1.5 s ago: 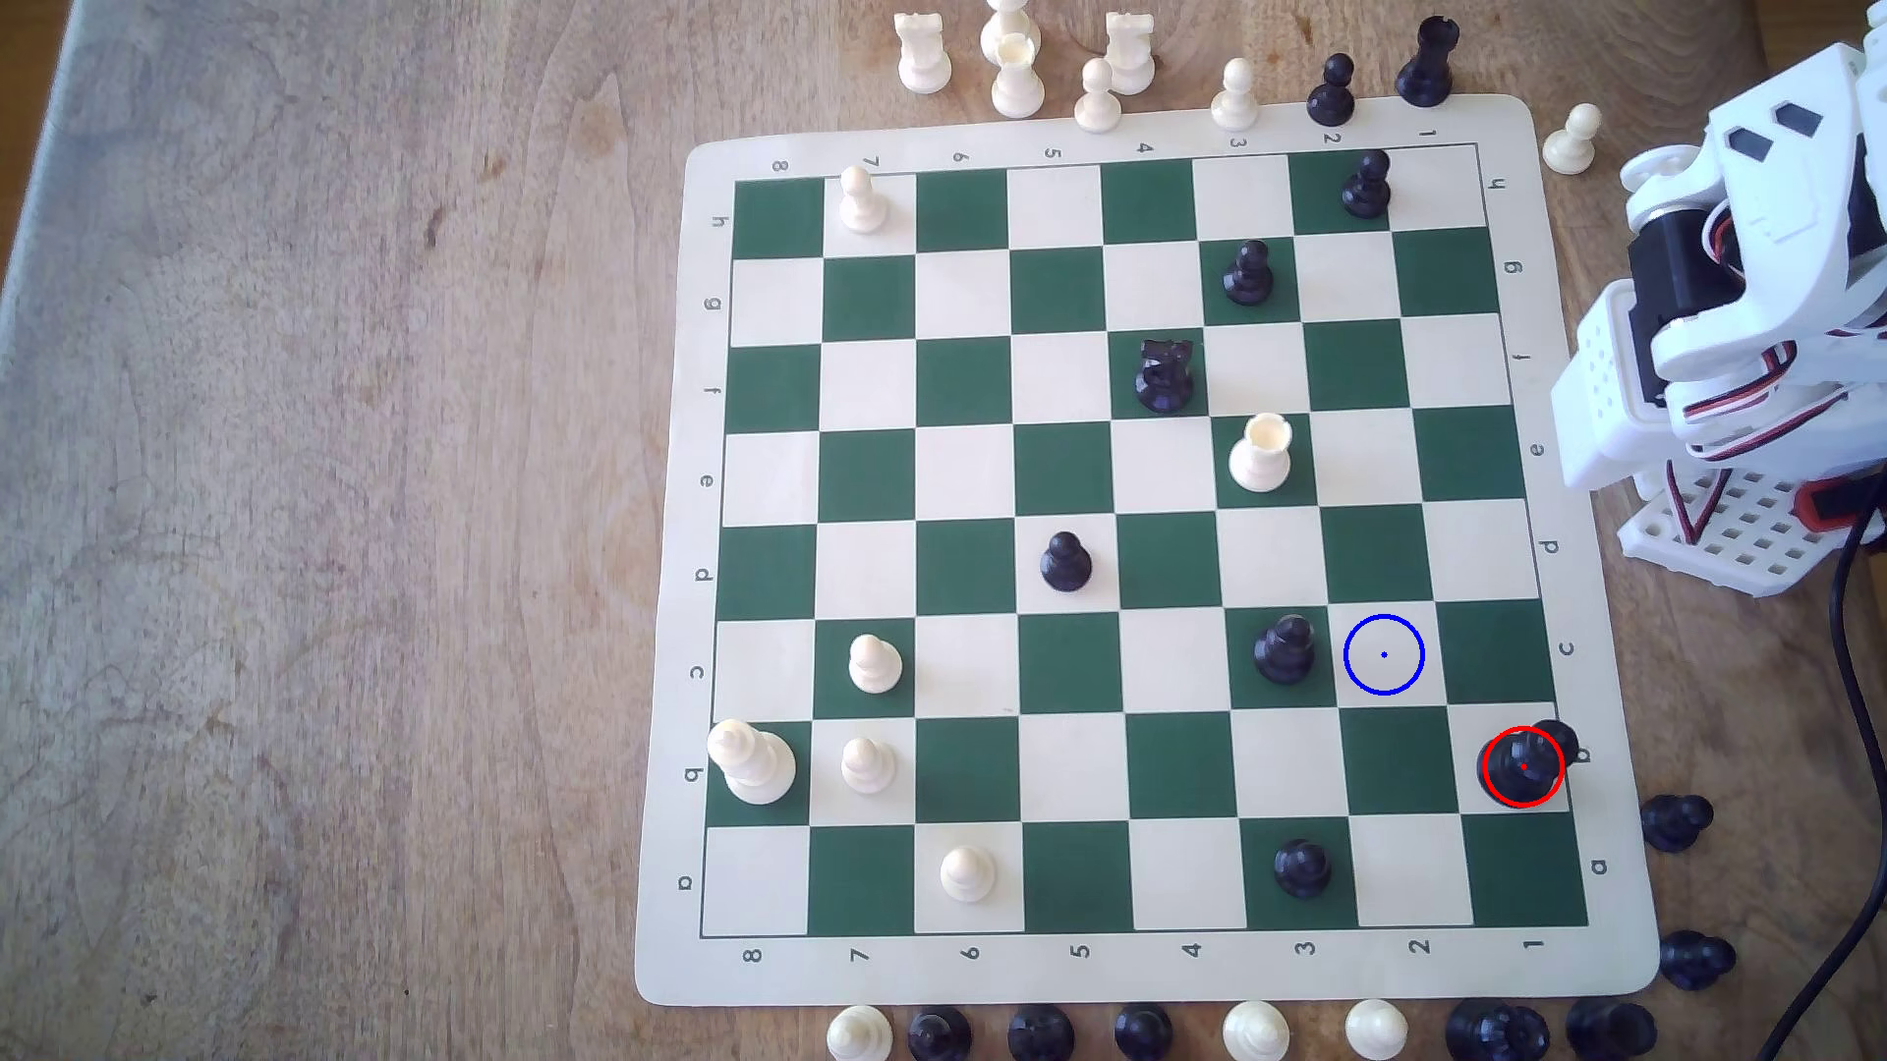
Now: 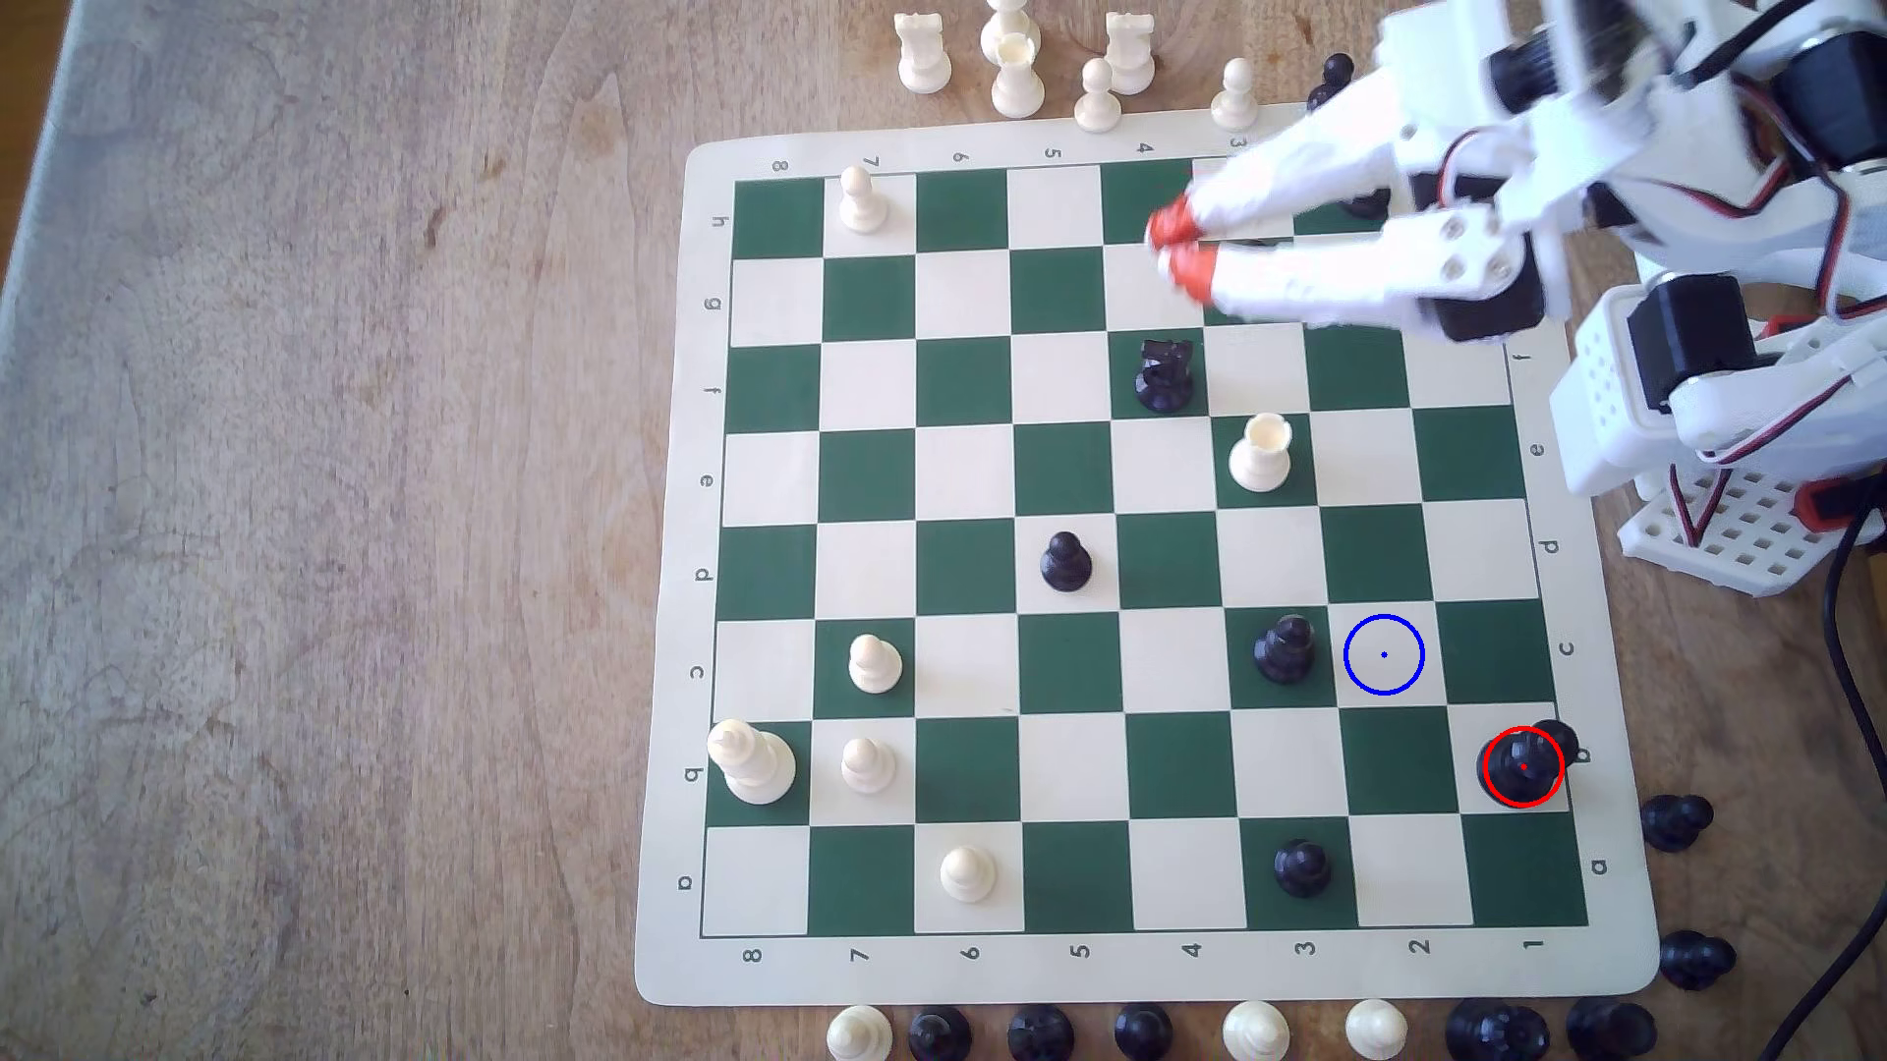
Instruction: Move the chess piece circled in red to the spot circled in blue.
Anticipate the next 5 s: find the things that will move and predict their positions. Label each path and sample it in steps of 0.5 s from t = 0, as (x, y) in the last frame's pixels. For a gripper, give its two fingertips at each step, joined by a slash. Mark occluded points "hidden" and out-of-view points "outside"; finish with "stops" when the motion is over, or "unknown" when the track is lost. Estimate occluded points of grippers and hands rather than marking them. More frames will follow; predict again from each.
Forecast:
black chess king: (1527, 760) (1527, 760) (1527, 760) hidden hidden hidden hidden hidden hidden hidden (1389, 651)
gripper: (1154, 321)/(1154, 318) (1329, 588)/(1307, 560) (1550, 640)/(1512, 615) (1580, 718)/(1532, 687) (1567, 771)/(1524, 743) (1555, 775)/(1514, 748) (1551, 775)/(1520, 756) (1568, 758)/(1542, 742) (1469, 738)/(1446, 718) (1426, 679)/(1407, 657) (1407, 656)/(1388, 635)

